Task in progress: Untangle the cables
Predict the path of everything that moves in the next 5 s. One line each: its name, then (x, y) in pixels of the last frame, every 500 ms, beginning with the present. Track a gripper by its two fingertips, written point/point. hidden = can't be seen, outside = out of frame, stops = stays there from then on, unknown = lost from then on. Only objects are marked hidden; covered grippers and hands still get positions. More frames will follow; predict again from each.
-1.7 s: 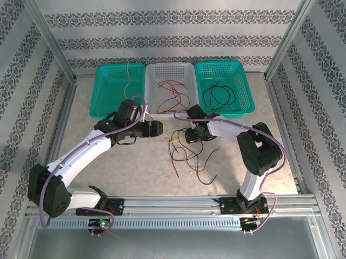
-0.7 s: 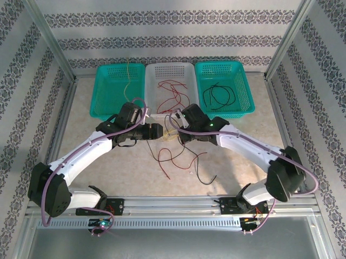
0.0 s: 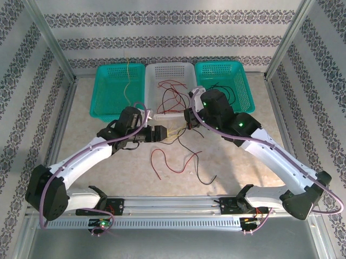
black cable: (176, 116) (184, 110) (192, 104) (201, 98) (203, 90) (206, 81) (211, 80) (218, 84) (225, 88) (224, 91) (223, 94)
robot's left gripper: (157, 134)/(168, 133) (176, 129)/(184, 131) (182, 130)/(189, 132) (180, 123)/(188, 125) (183, 123)/(189, 124) (187, 122)/(192, 123) (178, 125)/(186, 126) (158, 124)/(169, 124) (155, 126)/(166, 125) (154, 134)/(165, 134) (162, 135)/(170, 136)
robot's right gripper: (185, 112)/(185, 112) (198, 96)/(198, 96) (204, 88)/(204, 88) (214, 84)/(214, 84) (218, 78)/(219, 78) (217, 68)/(217, 68) (238, 48)/(238, 48) (250, 50)/(250, 50) (243, 59)/(245, 60) (227, 67)/(236, 73) (200, 115)/(210, 118)

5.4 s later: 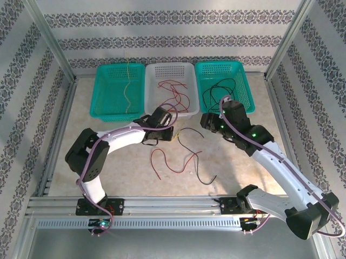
yellow cable: (172, 134) (168, 115) (163, 97) (164, 90) (171, 90) (171, 92) (169, 94) (166, 96) (177, 100) (186, 105) (183, 114)
robot's left gripper: (169, 135)/(170, 135) (158, 122)/(158, 122) (149, 103)/(149, 103) (162, 98)/(162, 98) (164, 98)/(164, 98) (165, 99)/(165, 99) (166, 99)/(166, 99) (136, 93)/(136, 93) (137, 120)/(137, 121) (156, 147)/(156, 147) (162, 151)/(162, 151)
robot's right gripper: (203, 118)/(213, 121) (203, 94)/(214, 96) (194, 91)/(204, 93) (185, 91)/(190, 97) (178, 82)/(181, 87) (174, 86)/(175, 88) (178, 88)/(178, 88) (200, 87)/(200, 87) (225, 67)/(225, 67) (220, 46)/(220, 46) (214, 43)/(214, 43)

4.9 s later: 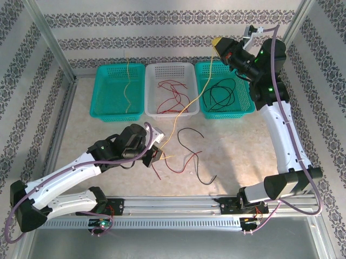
yellow cable: (187, 109) (169, 136) (133, 78) (126, 86) (119, 90) stops
black cable: (195, 155) (194, 155) (194, 155) (194, 155) (194, 155) (194, 155) (194, 155) (191, 149) (190, 139) (194, 118) (198, 110)
robot's left gripper: (162, 153)/(162, 153) (158, 133)/(158, 133) (127, 86)/(127, 86) (101, 61)/(101, 61) (111, 98)/(121, 90) (130, 111)/(138, 109) (142, 136)/(149, 136) (147, 140)/(154, 140) (154, 143)/(162, 145) (154, 143)/(161, 145) (156, 150)/(162, 152)
robot's right gripper: (214, 42)/(214, 42) (217, 58)/(223, 66) (209, 97)/(217, 104) (196, 110)/(205, 115) (195, 114)/(204, 118) (184, 138)/(194, 139) (192, 155)/(198, 155) (198, 162)/(198, 162) (193, 140)/(193, 140) (199, 124)/(199, 124) (202, 113)/(202, 113)

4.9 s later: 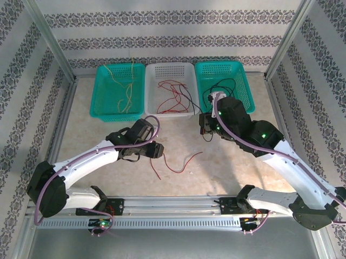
black cable: (196, 112) (205, 101) (214, 91) (221, 83) (217, 95) stops
red cable: (172, 163) (172, 163) (172, 163) (172, 163) (172, 163) (172, 162) (176, 144) (195, 84) (175, 78) (169, 98) (169, 101)
robot's left gripper: (155, 149)/(162, 151) (162, 148)/(168, 151) (165, 147)/(173, 151) (172, 150)/(180, 156) (183, 153)/(191, 160) (184, 161)/(187, 163) (188, 148)/(188, 148) (196, 76)/(196, 76) (174, 61)/(174, 61) (165, 64)/(177, 66) (125, 80)/(147, 82)
robot's right gripper: (201, 117)/(201, 117) (210, 101)/(210, 101) (223, 78)/(223, 78) (226, 72)/(226, 72) (224, 70)/(233, 75) (230, 90)/(238, 94) (230, 101)/(237, 105) (222, 112)/(229, 114) (209, 128)/(216, 129) (209, 120)/(220, 122) (220, 118)/(240, 123)

